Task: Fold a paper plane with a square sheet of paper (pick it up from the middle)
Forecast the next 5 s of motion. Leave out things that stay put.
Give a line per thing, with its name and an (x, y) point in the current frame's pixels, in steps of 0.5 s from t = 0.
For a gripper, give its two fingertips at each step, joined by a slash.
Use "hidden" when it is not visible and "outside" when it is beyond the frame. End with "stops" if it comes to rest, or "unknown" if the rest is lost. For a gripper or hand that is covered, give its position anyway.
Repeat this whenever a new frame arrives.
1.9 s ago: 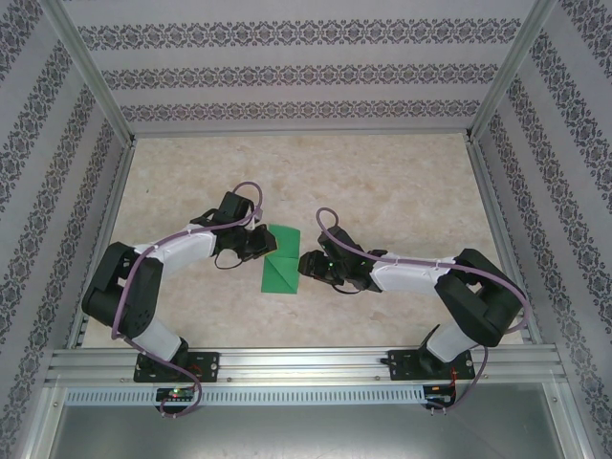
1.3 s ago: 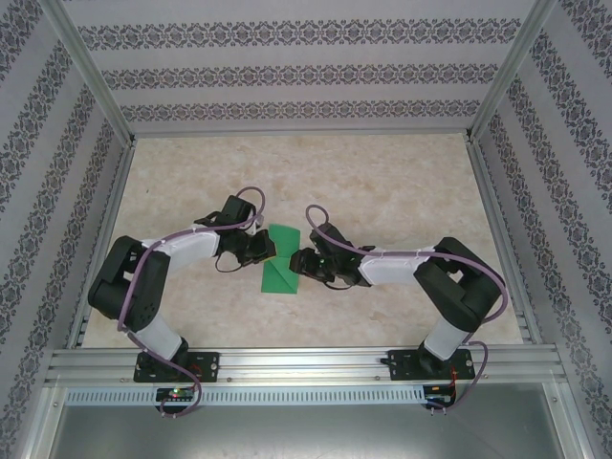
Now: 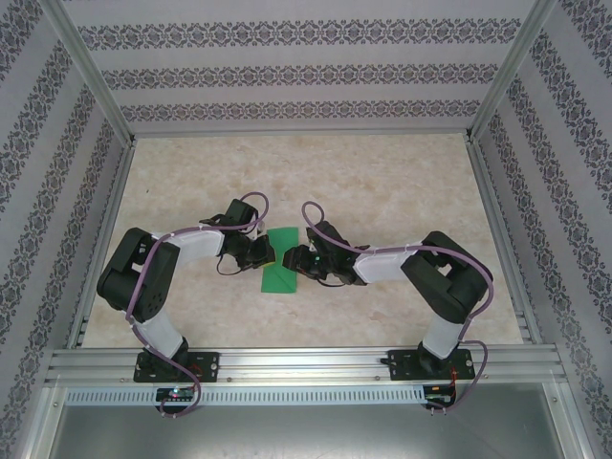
green folded paper: (280, 260) (280, 259) (288, 252) (332, 232) (337, 250) (319, 260) (315, 262) (315, 262) (315, 262) (306, 265) (302, 265)
robot's left gripper: (272, 262)/(274, 262) (272, 263)/(273, 262) (270, 244)/(272, 243) (258, 233)/(262, 232) (233, 230)/(237, 229) (222, 238)/(226, 236) (270, 245)/(276, 243) (291, 253)/(297, 252) (292, 252)/(297, 250) (293, 255)/(297, 253) (287, 257)/(291, 256)
robot's right gripper: (284, 263)/(294, 268) (283, 265)/(289, 268) (288, 264)/(289, 265) (338, 241)/(339, 241) (338, 254)/(340, 253) (283, 270)/(297, 266) (332, 249)/(347, 256) (316, 252)/(329, 259) (316, 252)/(327, 258) (313, 254)/(316, 256) (306, 258)/(313, 261)

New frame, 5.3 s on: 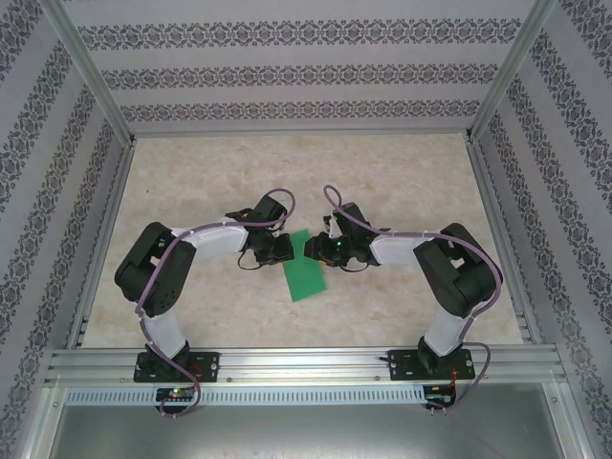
robot's left gripper: (287, 260)/(290, 259) (287, 261)/(290, 261) (287, 255)/(296, 255) (297, 284)/(312, 295) (303, 285)/(317, 300) (306, 285)/(306, 285) (309, 284)/(309, 284) (309, 287)/(310, 287) (304, 280)/(304, 280) (296, 277)/(296, 277) (297, 270)/(297, 271)
robot's right gripper: (304, 254)/(311, 258) (310, 260)/(311, 261) (315, 261)/(315, 261) (318, 260)/(318, 260) (316, 260)/(317, 260) (316, 258)/(319, 260) (328, 236)/(331, 237) (308, 238)/(310, 239) (311, 254)/(313, 254) stops

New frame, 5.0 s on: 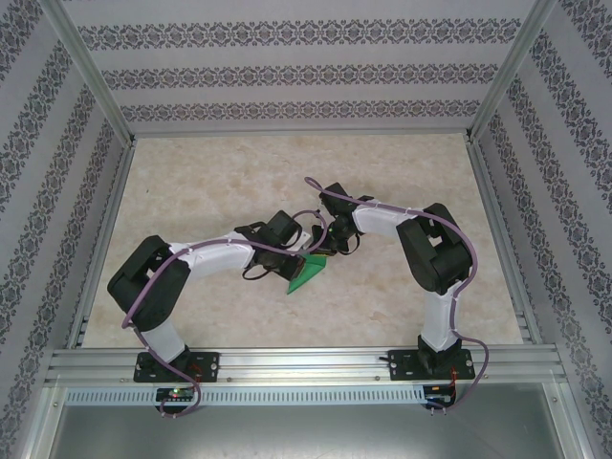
robot's right gripper: (311, 255)/(313, 255) (311, 255)/(313, 255) (310, 255)/(312, 255) (310, 255)/(312, 255) (310, 255)/(312, 255) (321, 238)/(325, 240) (306, 259)/(306, 259) (304, 269)/(304, 269) (304, 269)/(306, 270) (315, 266)/(315, 266) (319, 255)/(319, 255)

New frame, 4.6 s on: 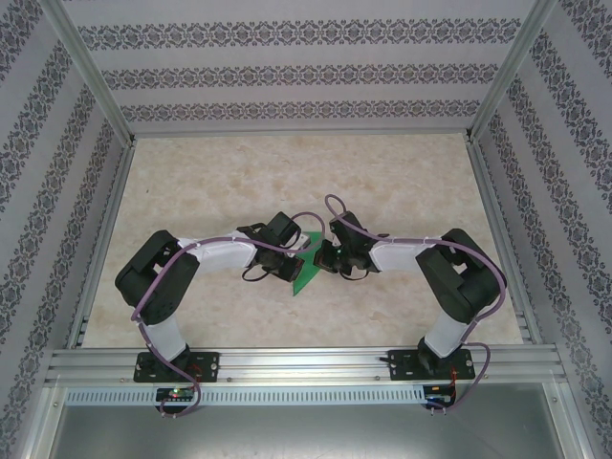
robot's right gripper: (315, 264)/(315, 264) (319, 255)/(320, 255) (322, 259)/(323, 259) (334, 258)/(335, 258) (332, 271)/(333, 271) (308, 275)/(308, 275) (309, 275)/(309, 276) (322, 254)/(323, 255) (317, 253)/(321, 254) stops

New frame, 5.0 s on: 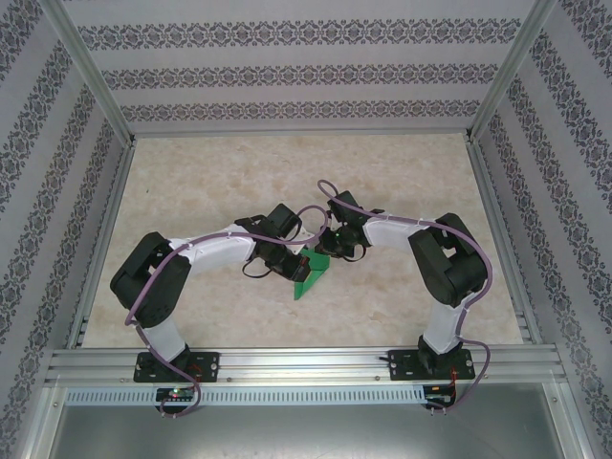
robot's right gripper: (317, 252)/(320, 253) (318, 252)/(321, 253) (318, 252)/(321, 253) (318, 252)/(320, 253) (317, 252)/(320, 253) (317, 252)/(319, 253) (316, 252)/(319, 253) (322, 248)/(324, 249) (305, 266)/(306, 266) (309, 274)/(311, 274) (304, 272)/(306, 272)

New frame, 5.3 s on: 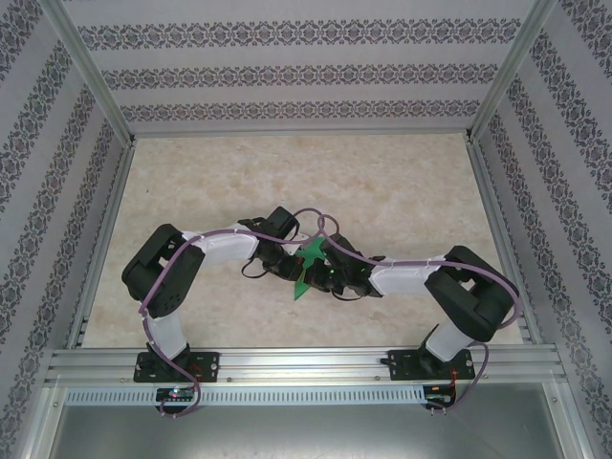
robot's right gripper: (305, 281)/(306, 281) (301, 284)/(302, 284) (296, 285)/(297, 286) (299, 288)/(300, 288) (294, 290)/(295, 290) (294, 292)/(295, 293) (292, 294)/(292, 295) (293, 295)/(293, 296) (293, 297)/(294, 297) (315, 267)/(316, 268) (312, 271)/(314, 272)

